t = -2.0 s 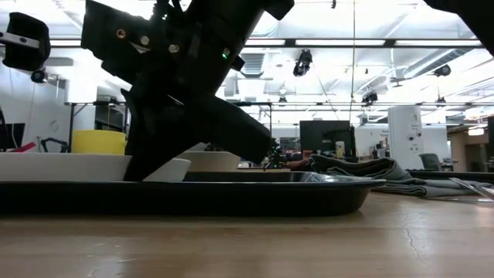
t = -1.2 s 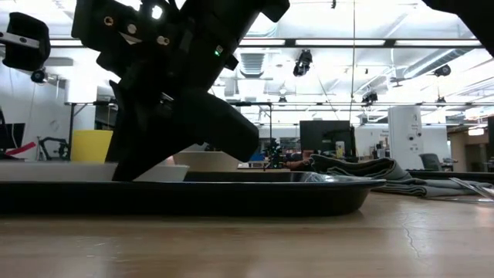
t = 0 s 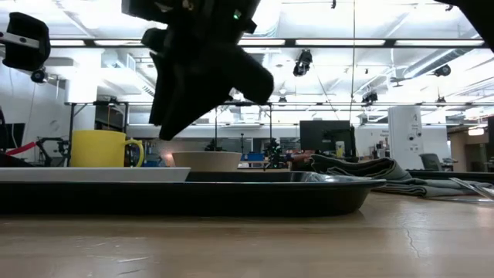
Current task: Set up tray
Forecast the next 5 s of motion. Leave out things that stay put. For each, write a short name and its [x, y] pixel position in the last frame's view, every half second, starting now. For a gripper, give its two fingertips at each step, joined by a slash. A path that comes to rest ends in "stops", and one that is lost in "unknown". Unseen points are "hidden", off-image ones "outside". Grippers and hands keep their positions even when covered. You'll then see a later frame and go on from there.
robot's right gripper: [165, 137]/[156, 127] [172, 113]/[174, 104] [194, 137]/[195, 132] [211, 148]/[209, 144] [226, 145]/[224, 143] [222, 125]/[220, 121] [226, 123]/[223, 118] [234, 129]/[232, 125] [238, 131]/[234, 126] [235, 151]/[231, 146] [237, 153]/[233, 147]

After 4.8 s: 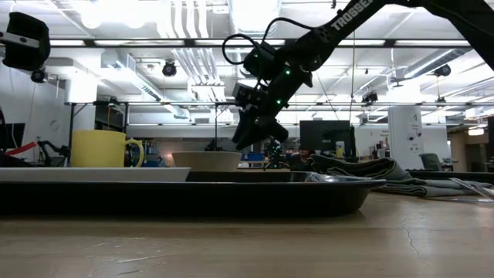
white bowl: [207, 163] [208, 162] [209, 161] [215, 159] [223, 155] [213, 144] [194, 132] [171, 118] [144, 113] [118, 126] [91, 139]
robot's right gripper: [236, 151]/[232, 146] [239, 153]/[235, 148] [235, 167]/[231, 162] [236, 171]/[233, 167] [239, 160]/[239, 160] [230, 145]/[230, 145] [215, 133]/[215, 133] [200, 125]/[200, 125] [174, 113]/[174, 113] [145, 137]/[145, 137] [131, 150]/[131, 150]

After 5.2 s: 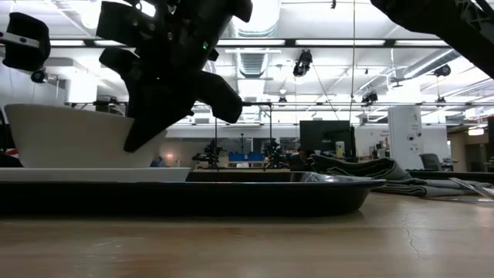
white bowl: [85, 141] [74, 138] [64, 135] [60, 148] [58, 151] [57, 151] [73, 152] [85, 152] [79, 151] stops
robot's right gripper: [127, 149]/[127, 149] [116, 144]/[116, 144] [113, 143]/[113, 143] [114, 144]/[110, 141] [114, 144]/[104, 137] [121, 147]/[113, 140] [128, 148]/[128, 148] [128, 149]/[128, 149] [128, 150]/[128, 150] [129, 150]/[127, 149] [133, 143]/[126, 138]

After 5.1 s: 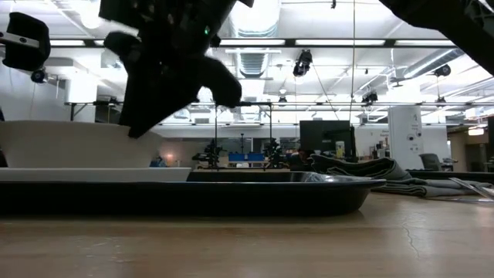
robot's right gripper: [133, 134]/[125, 128] [162, 118]/[152, 113] [252, 136]/[242, 136] [282, 116]/[272, 120] [333, 96]/[319, 105] [366, 117]/[354, 121] [408, 150]/[396, 147] [405, 151]/[393, 148] [406, 152]/[394, 148] [412, 170]/[387, 160] [400, 172]/[379, 160]

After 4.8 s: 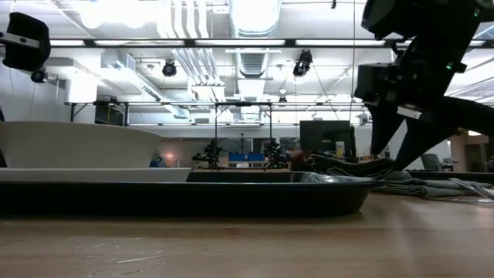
gray cloth napkin: [394, 178] [394, 177] [393, 176] [369, 164] [313, 145] [289, 143] [278, 135] [265, 140] [263, 152] [263, 149] [263, 146]
robot's right gripper: [397, 170]/[376, 157] [400, 178]/[381, 165] [385, 173]/[383, 171] [353, 144]/[352, 143] [313, 111]/[313, 111] [293, 121]/[293, 121] [285, 88]/[285, 88] [260, 124]/[260, 124] [270, 126]/[270, 126] [270, 120]/[270, 120] [283, 108]/[283, 108]

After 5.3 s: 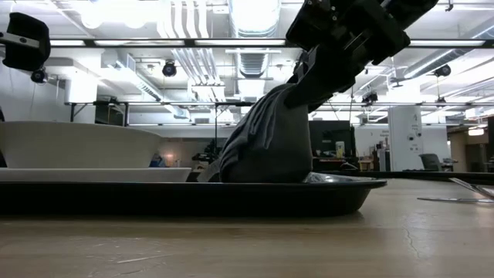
gray cloth napkin: [265, 144] [267, 144] [273, 146] [274, 147] [276, 148] [279, 151] [286, 165] [289, 175] [288, 179] [286, 185] [289, 185]
robot's right gripper: [285, 108]/[285, 108] [290, 105]/[288, 107] [296, 111]/[294, 113] [297, 112]/[295, 114] [297, 112]/[295, 114] [300, 115]/[293, 121] [353, 117]/[336, 130] [300, 80]/[285, 93] [301, 151]/[286, 159] [275, 196]/[262, 200] [287, 167]/[273, 173]

